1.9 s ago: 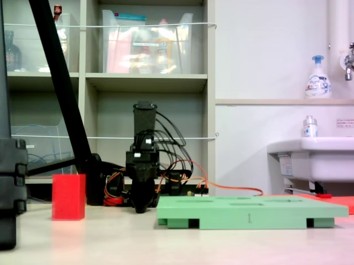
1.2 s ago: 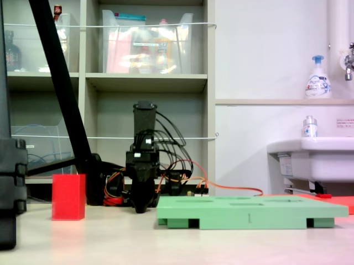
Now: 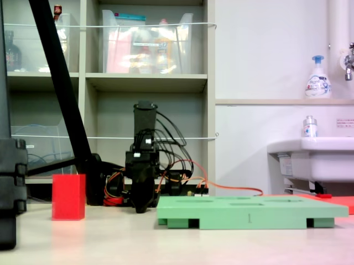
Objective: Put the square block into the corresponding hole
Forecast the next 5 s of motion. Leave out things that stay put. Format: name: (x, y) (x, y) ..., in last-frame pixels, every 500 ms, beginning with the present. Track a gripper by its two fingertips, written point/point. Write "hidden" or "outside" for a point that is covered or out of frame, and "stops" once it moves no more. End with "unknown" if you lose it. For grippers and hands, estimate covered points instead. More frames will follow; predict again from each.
red square block: (69, 197) (69, 197) (69, 197) (69, 197) (69, 197) (70, 197) (73, 197) (75, 197) (78, 195) (79, 194) (104, 148)
black robot gripper: (141, 210)/(141, 212) (123, 176)/(138, 178) (105, 141)/(135, 144) (81, 139)/(123, 150) (55, 146)/(108, 165) (49, 161)/(102, 177) (48, 178)/(98, 188) (47, 195)/(95, 199) (59, 196)/(97, 198) (63, 195)/(98, 198) (90, 147)/(124, 152)

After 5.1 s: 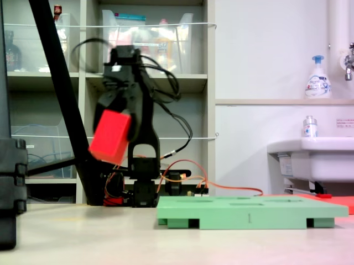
red square block: (110, 137) (204, 131) (219, 149) (230, 160) (239, 167) (247, 169) (249, 173) (247, 177) (246, 181) (246, 186) (245, 190)
black robot gripper: (96, 135)/(131, 141) (186, 136)/(221, 132) (200, 152)/(235, 150) (212, 166)/(247, 161) (221, 173)/(256, 167) (229, 177)/(264, 169) (230, 180)/(266, 173) (228, 183)/(264, 177) (227, 188)/(263, 183) (226, 193)/(263, 188) (220, 194)/(265, 193)

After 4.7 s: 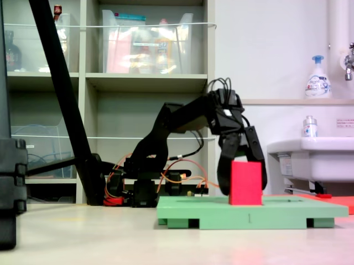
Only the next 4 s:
red square block: (246, 188) (245, 192) (245, 196) (245, 200) stops
black robot gripper: (226, 195)/(263, 190) (215, 193)/(266, 195) (204, 191)/(268, 200) (193, 169)/(265, 184) (164, 72)/(222, 100) (96, 39)/(126, 76) (111, 105)/(130, 129) (127, 171)/(134, 181) (136, 211)/(137, 213)

